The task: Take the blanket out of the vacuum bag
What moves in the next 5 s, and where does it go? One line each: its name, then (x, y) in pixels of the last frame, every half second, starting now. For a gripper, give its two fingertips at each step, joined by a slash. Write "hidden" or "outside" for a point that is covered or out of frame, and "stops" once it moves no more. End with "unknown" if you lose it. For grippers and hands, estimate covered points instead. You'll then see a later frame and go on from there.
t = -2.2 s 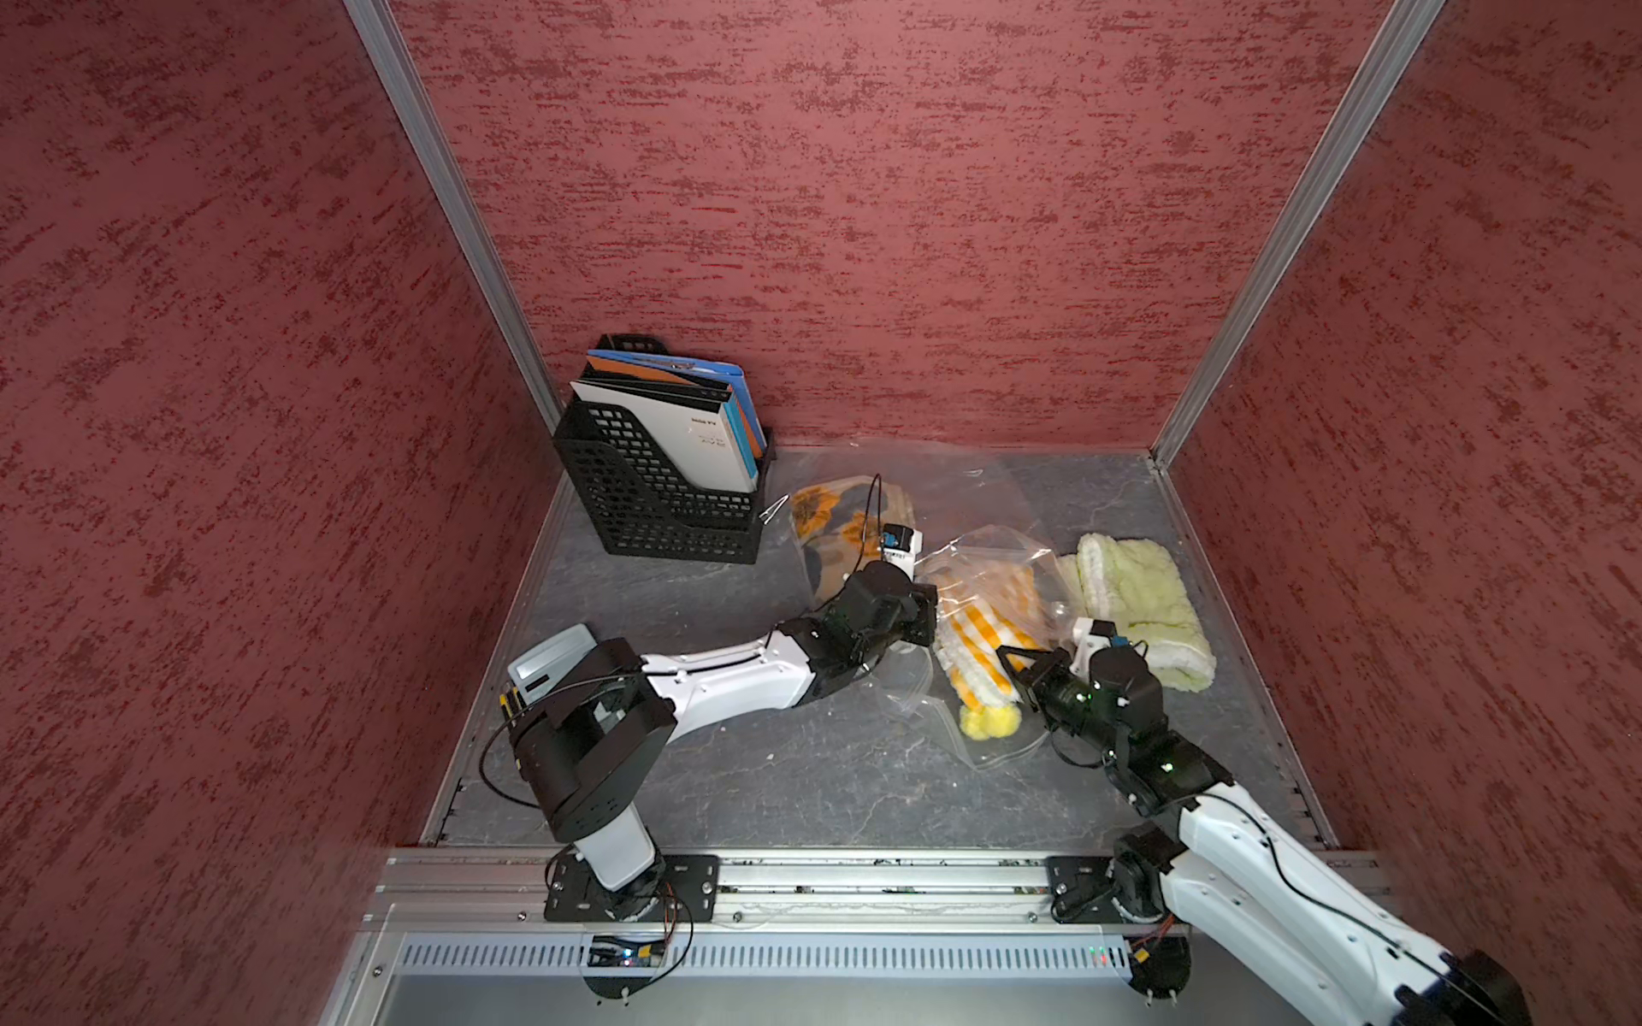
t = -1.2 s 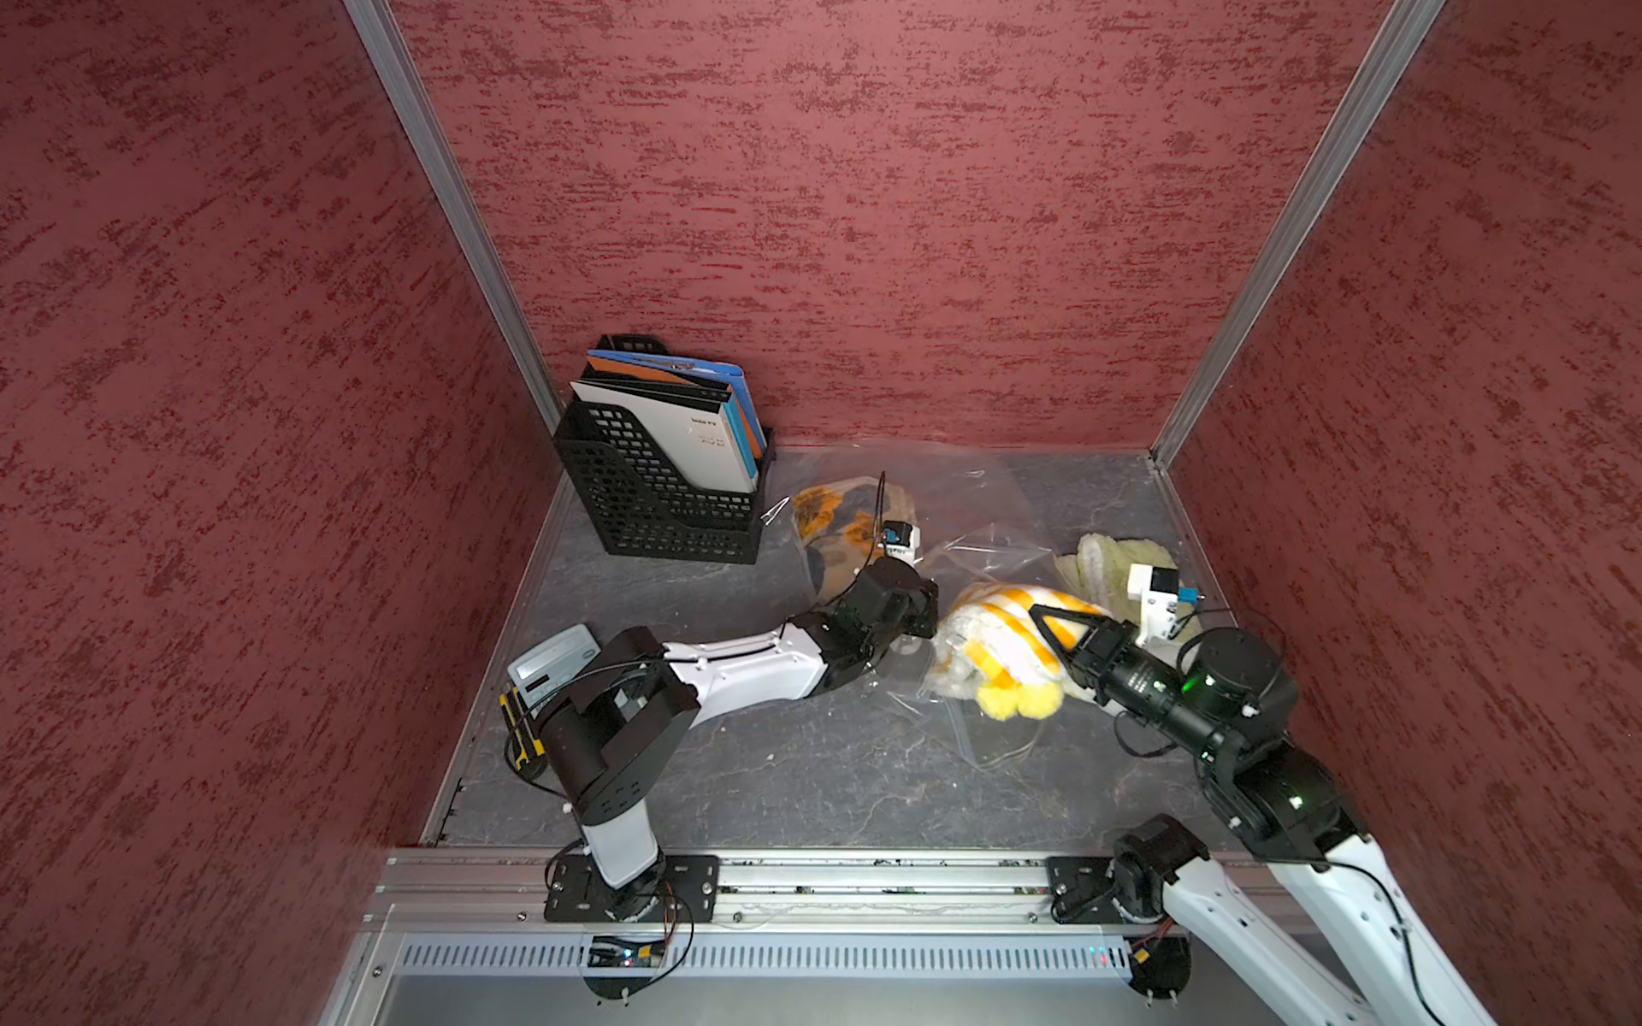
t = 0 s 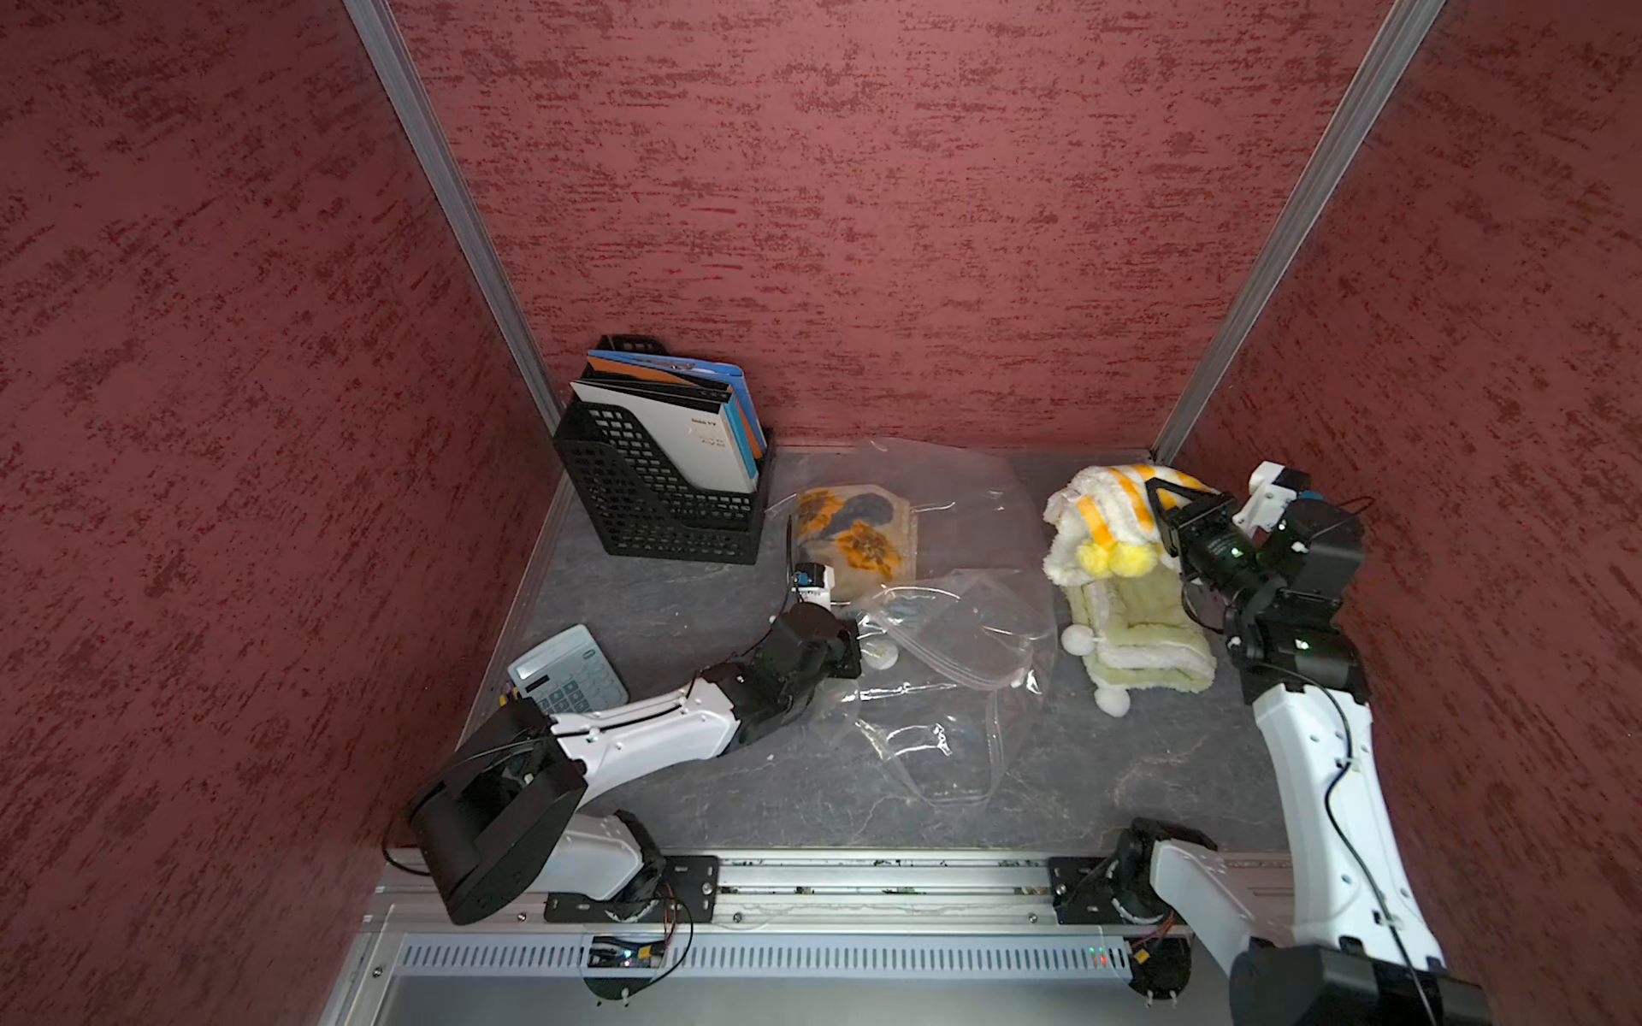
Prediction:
yellow checkered blanket: (1121, 521) (1132, 505) (1139, 506) (1137, 559) (1126, 610) stops
robot's left gripper: (853, 624)/(855, 624) (842, 632)/(843, 632) (844, 633)/(844, 633) (848, 632)/(849, 632) (850, 632)/(850, 632) (853, 632)/(854, 632) (863, 638)/(864, 638) (879, 626)/(880, 626) stops
robot's right gripper: (1152, 484)/(1152, 486) (1177, 468)/(1178, 470) (1181, 471)/(1181, 473) (1180, 530)/(1181, 532) (1162, 609)/(1172, 636) (1137, 656)/(1157, 708) (1122, 663)/(1140, 713) (1134, 606)/(1134, 607) (1153, 616)/(1154, 617) (1183, 574)/(1183, 575) (1088, 576)/(1088, 577)

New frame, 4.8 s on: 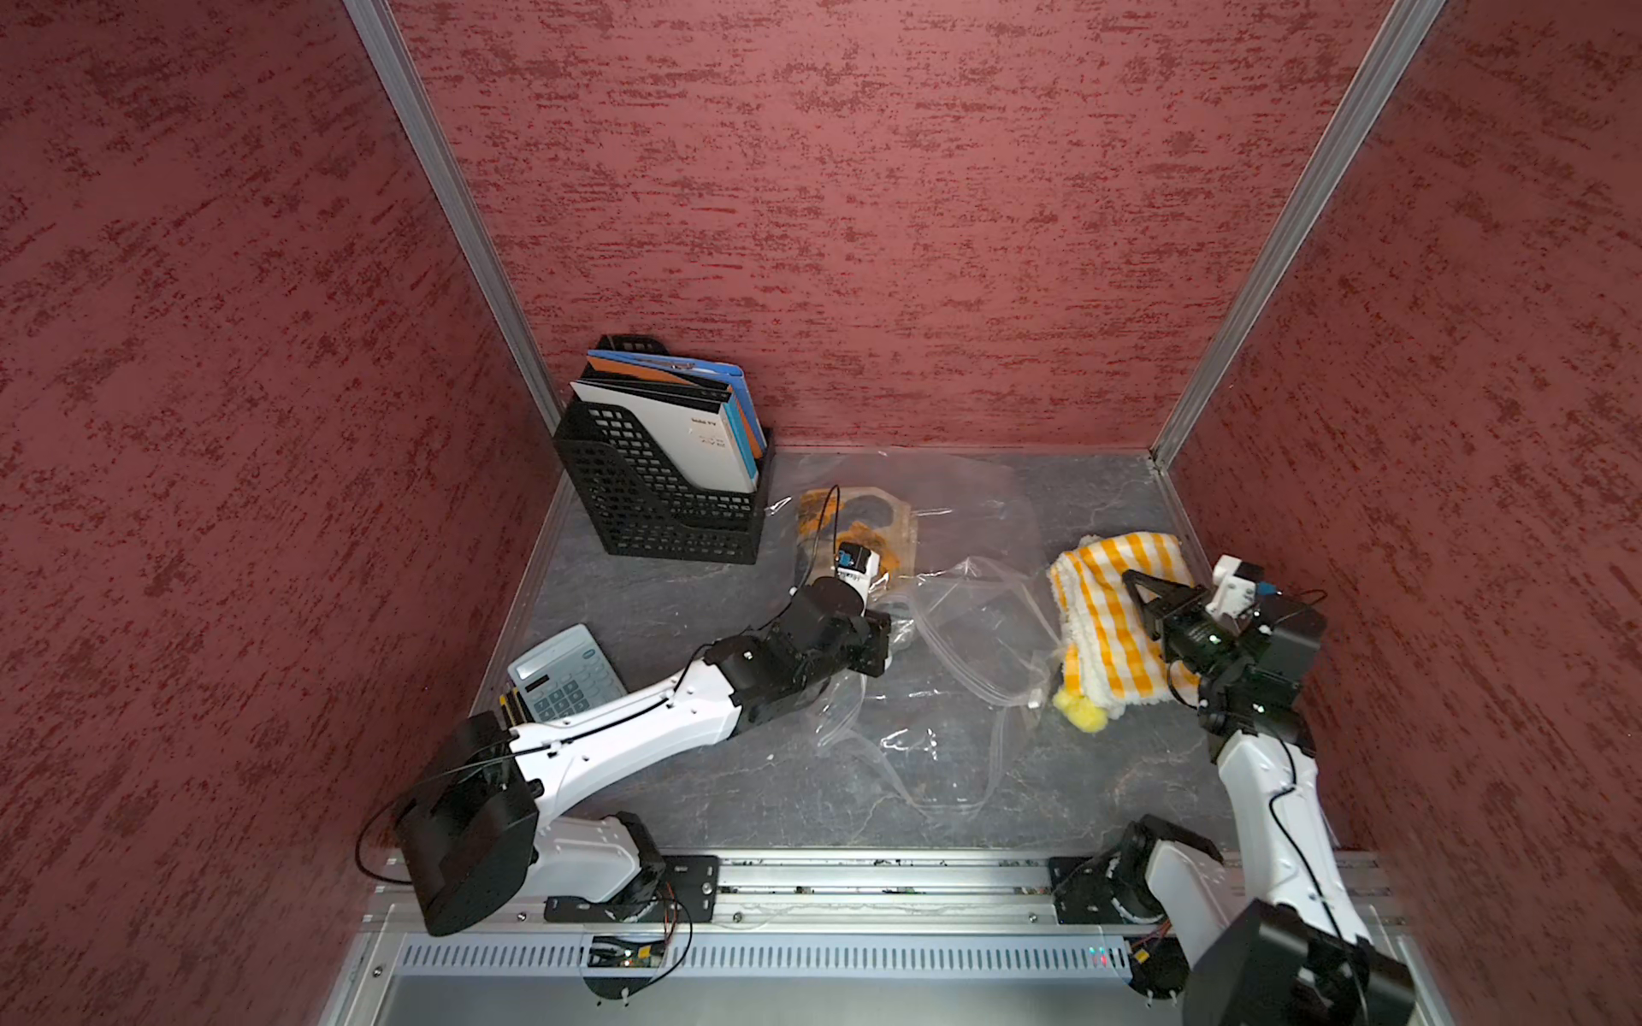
robot's left gripper: (888, 619)/(889, 619) (889, 616)/(890, 616) (893, 605)/(893, 605) (911, 593)/(912, 594) (932, 620)/(933, 620) (932, 626)/(933, 627) (932, 634)/(932, 634) (933, 631)/(934, 632) (923, 622)/(924, 623) stops
robot's right gripper: (1129, 573)/(1129, 574) (1060, 589)/(1061, 598) (1002, 644)/(1002, 644) (906, 686)/(907, 687) (892, 632)/(911, 652) (891, 609)/(899, 638) (900, 604)/(899, 634) (889, 585)/(887, 618) (886, 579)/(884, 611) (916, 612)/(919, 632) (993, 623)/(998, 647)

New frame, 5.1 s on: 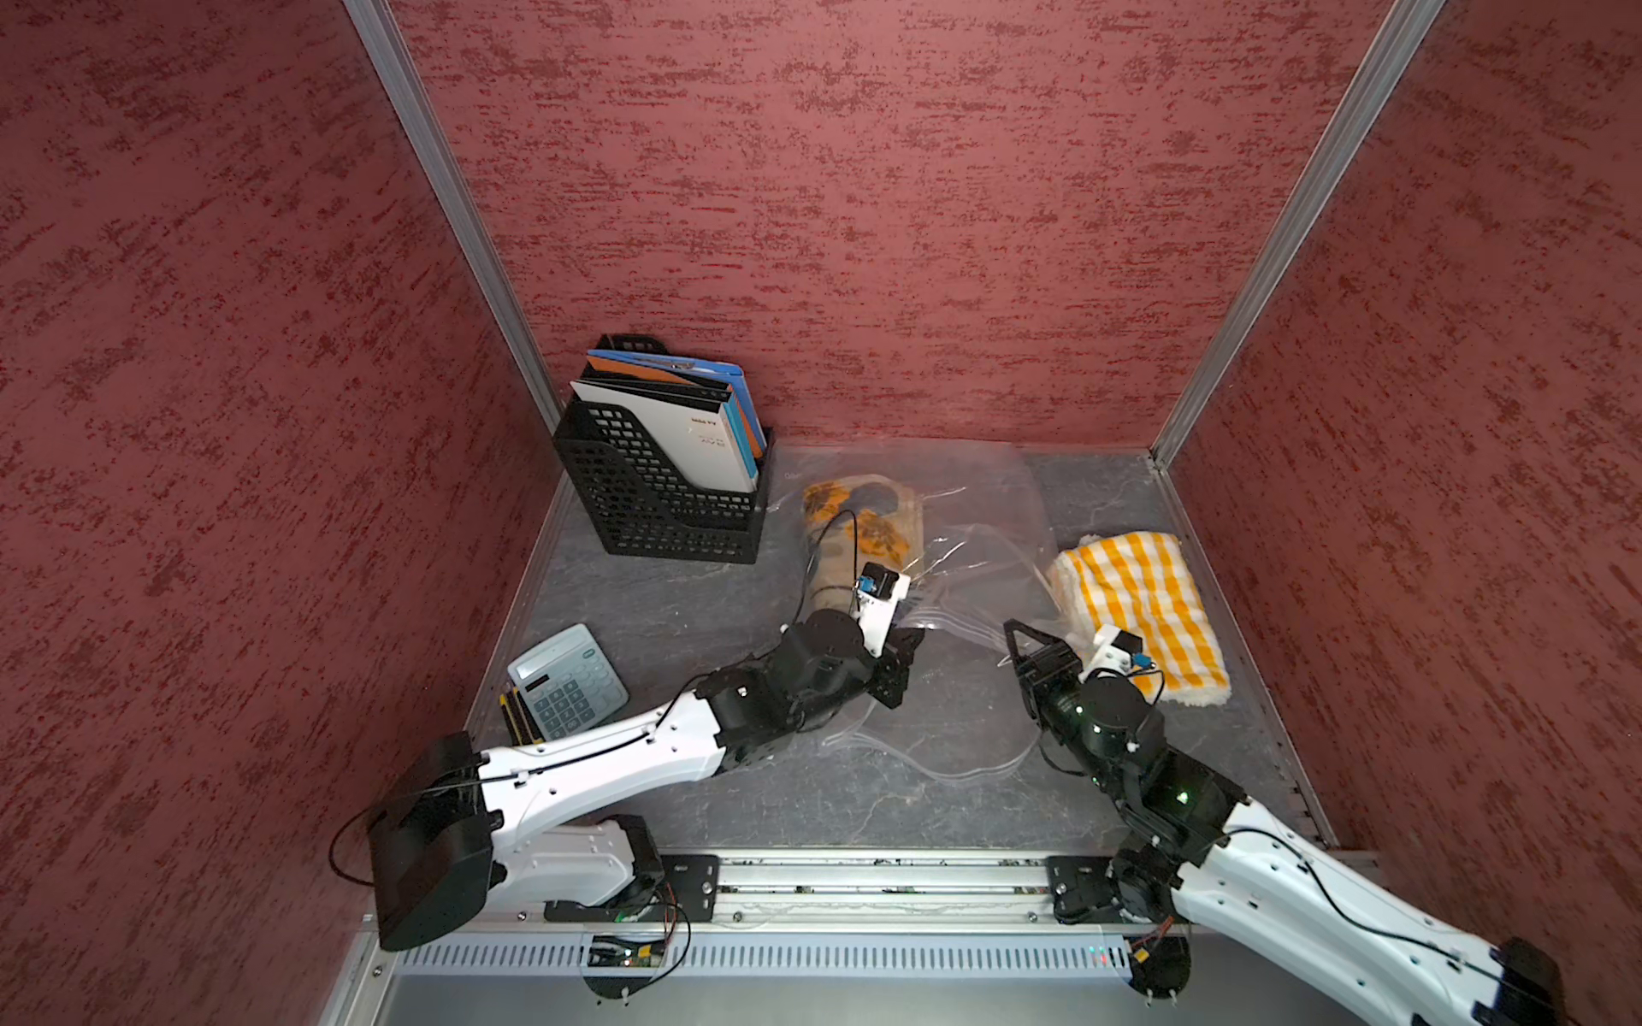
robot's left gripper: (922, 633)/(923, 634) (926, 631)/(928, 631) (943, 608)/(944, 609) (955, 620)/(956, 620) (941, 626)/(942, 627) (938, 632)/(940, 632) (935, 622)/(936, 623) (928, 621)/(929, 622) (920, 620)/(921, 620) stops
robot's right gripper: (1008, 629)/(1015, 653) (967, 670)/(983, 686) (933, 690)/(936, 692) (922, 665)/(925, 667) (952, 616)/(965, 628) (904, 606)/(918, 632) (880, 584)/(887, 615) (882, 578)/(886, 596) (883, 579)/(883, 580) (894, 583)/(894, 584) (915, 592)/(915, 593)

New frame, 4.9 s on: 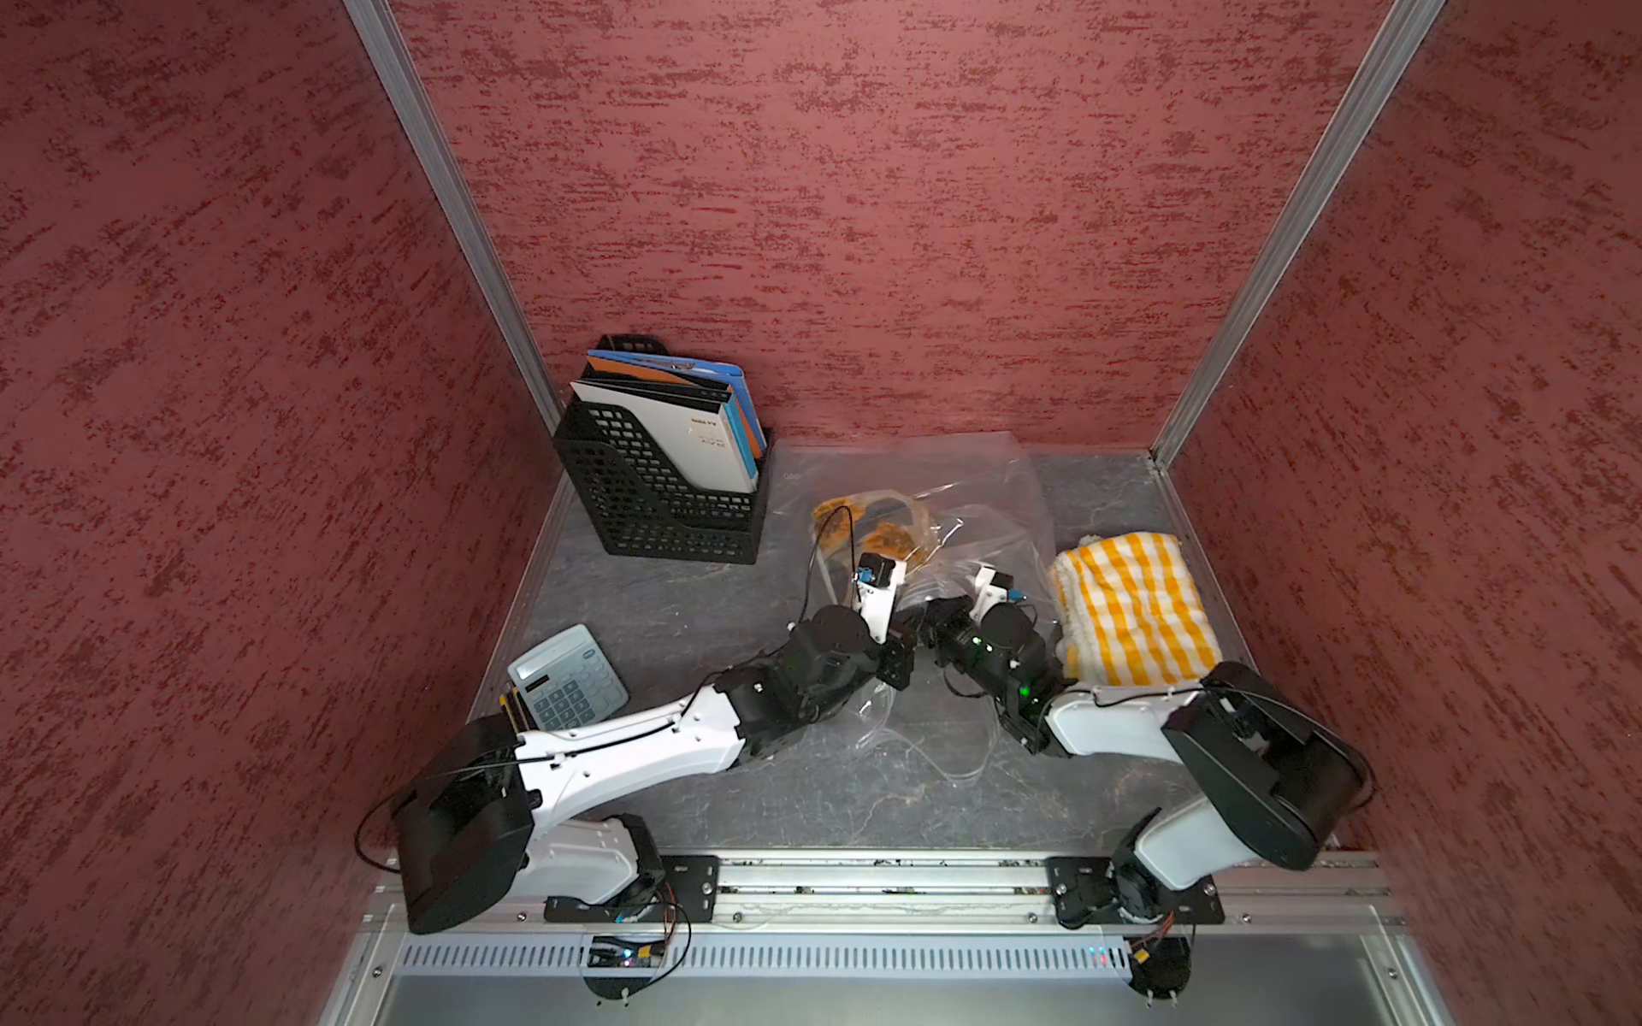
beige floral blanket: (875, 546) (884, 566) (888, 572) (879, 563) (873, 557) (876, 557) (891, 559) (917, 597) (963, 647) (994, 654) (1019, 601)
robot's left gripper: (921, 612)/(922, 612) (919, 610)/(920, 610) (921, 612)/(921, 612) (924, 619)/(925, 619) (931, 627)/(932, 627) (927, 631)/(928, 631) (927, 620)/(928, 621) (926, 611)/(927, 612) (913, 603)/(914, 603) (905, 587)/(905, 587) (892, 588)/(893, 588)
robot's right gripper: (908, 588)/(908, 589) (929, 617)/(932, 624) (930, 618)/(942, 648) (920, 614)/(933, 648) (913, 602)/(919, 626) (922, 606)/(922, 607) (926, 583)/(926, 584) (955, 612)/(955, 613) (993, 673)/(993, 674) (1017, 655)/(1017, 656) (1032, 586)/(1032, 587)

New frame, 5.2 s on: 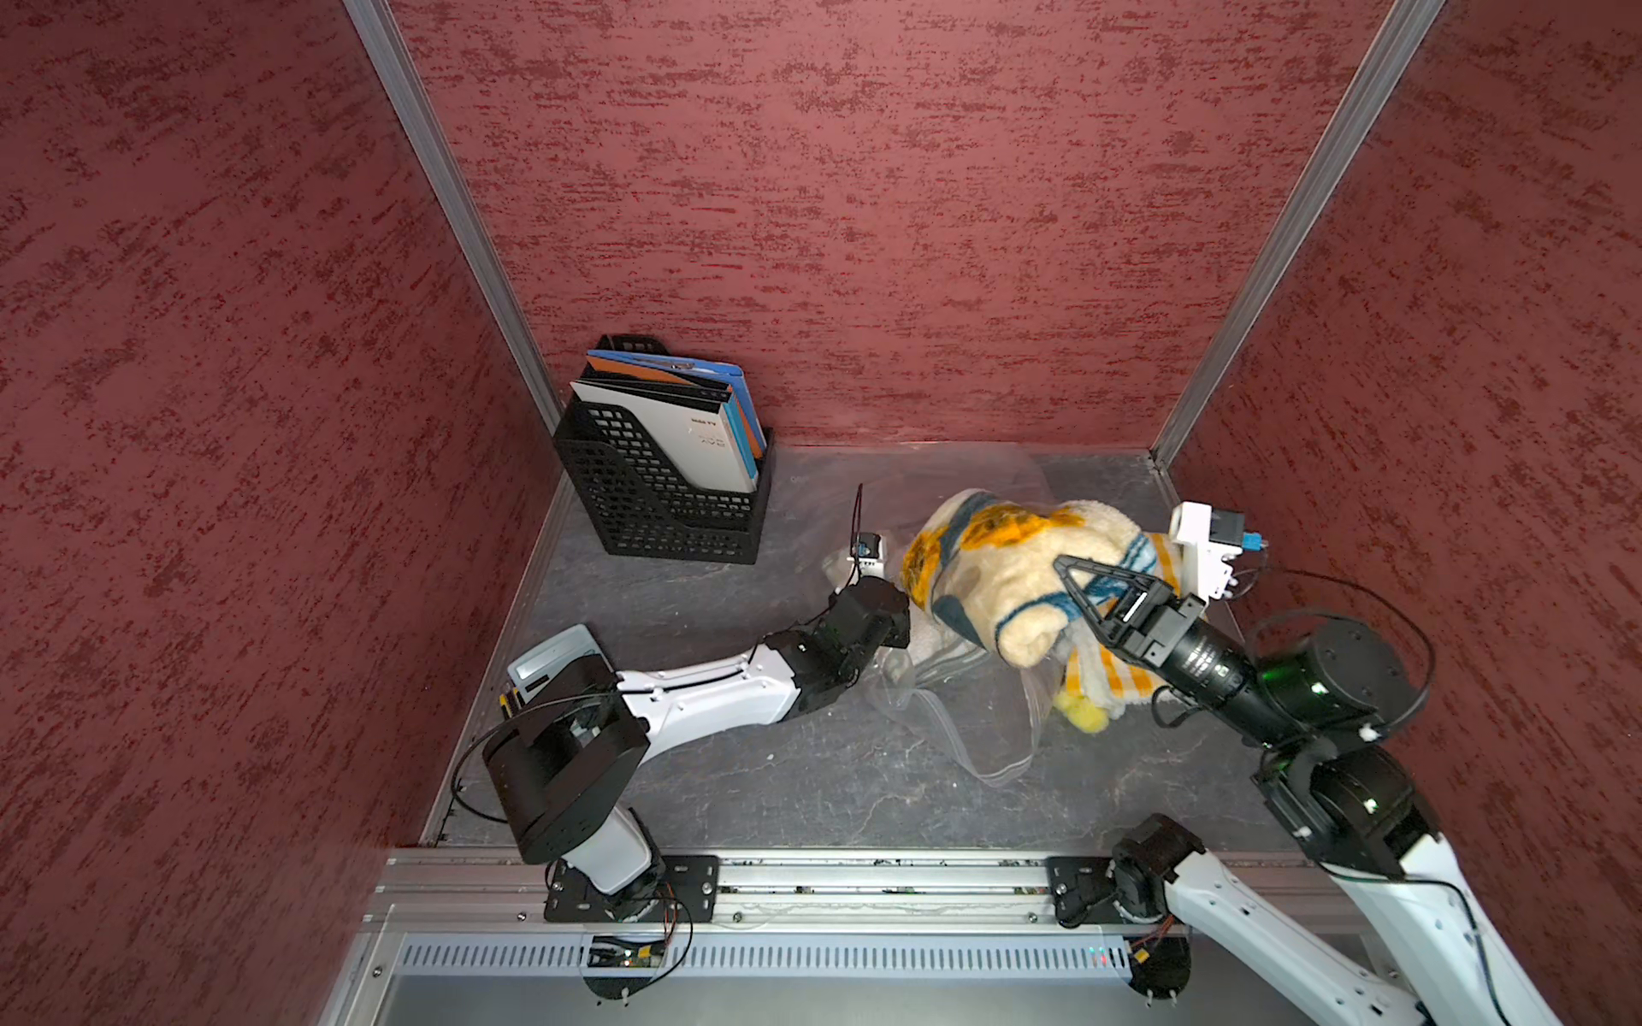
beige floral blanket: (1026, 575) (1104, 508) (1217, 469) (1208, 475) (1204, 490) (1174, 556) (1139, 599) (1130, 608) stops
robot's left gripper: (892, 587)/(893, 588) (862, 612)/(863, 612) (849, 606)/(850, 606) (849, 601)/(850, 601) (852, 597)/(853, 597) (851, 608)/(852, 608) (855, 612)/(856, 613) (851, 617)/(852, 617) (864, 625)/(866, 625) (882, 634)/(883, 634) (892, 620)/(893, 620)
robot's right gripper: (1054, 560)/(1053, 561) (1112, 437)/(1112, 438) (1241, 432)/(1241, 434) (1245, 444)/(1245, 445) (1236, 453)/(1236, 454) (1184, 560)/(1185, 561) (1152, 643)/(1155, 655) (1159, 641)/(1166, 682) (1133, 631)/(1143, 677) (1125, 626)/(1130, 646) (1154, 580)/(1163, 602)

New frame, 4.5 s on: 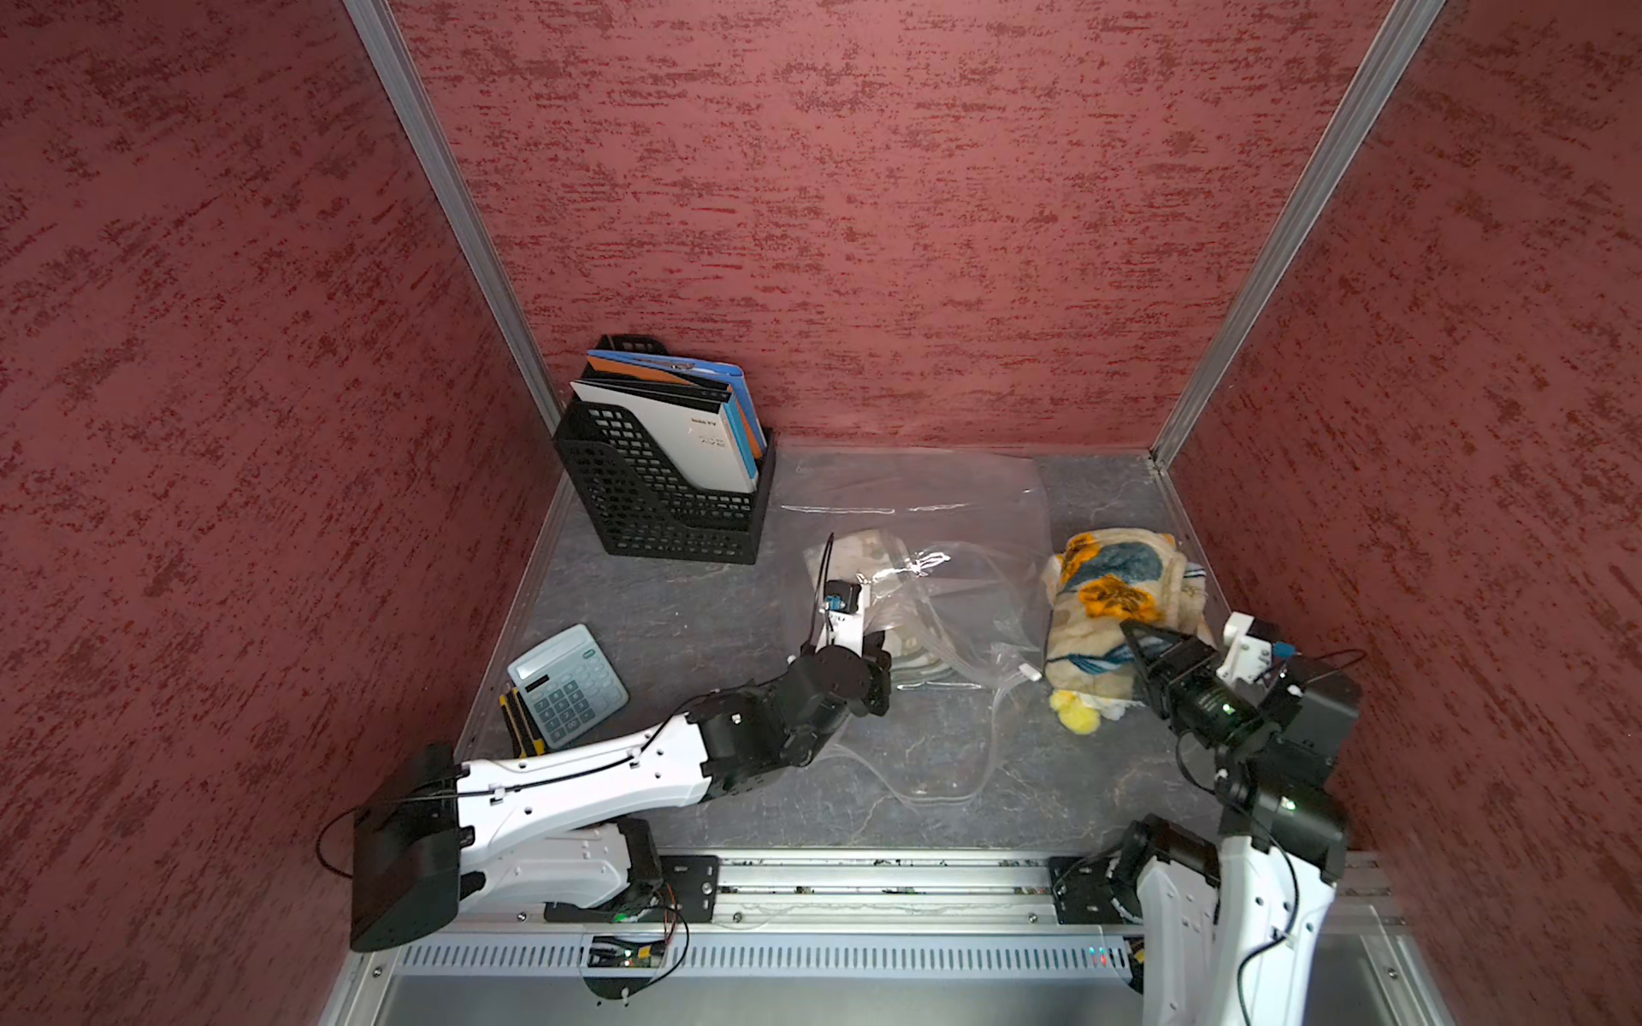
robot's left gripper: (882, 634)/(883, 634) (892, 620)/(893, 620) (908, 632)/(909, 633) (899, 624)/(900, 625) (890, 587)/(891, 587) (898, 609)/(899, 609) (898, 601)/(899, 602) (894, 601)/(895, 601) (893, 605)/(893, 605) (908, 616)/(909, 616) (921, 625)/(922, 625)
robot's right gripper: (1125, 626)/(1130, 647) (1154, 580)/(1163, 602) (1131, 631)/(1148, 664) (1121, 594)/(1121, 595) (1176, 599)/(1177, 600) (1126, 547)/(1128, 553) (960, 616)/(961, 618) (910, 647)/(916, 652) (896, 641)/(911, 660) (897, 643)/(913, 674) (897, 648)/(916, 684)

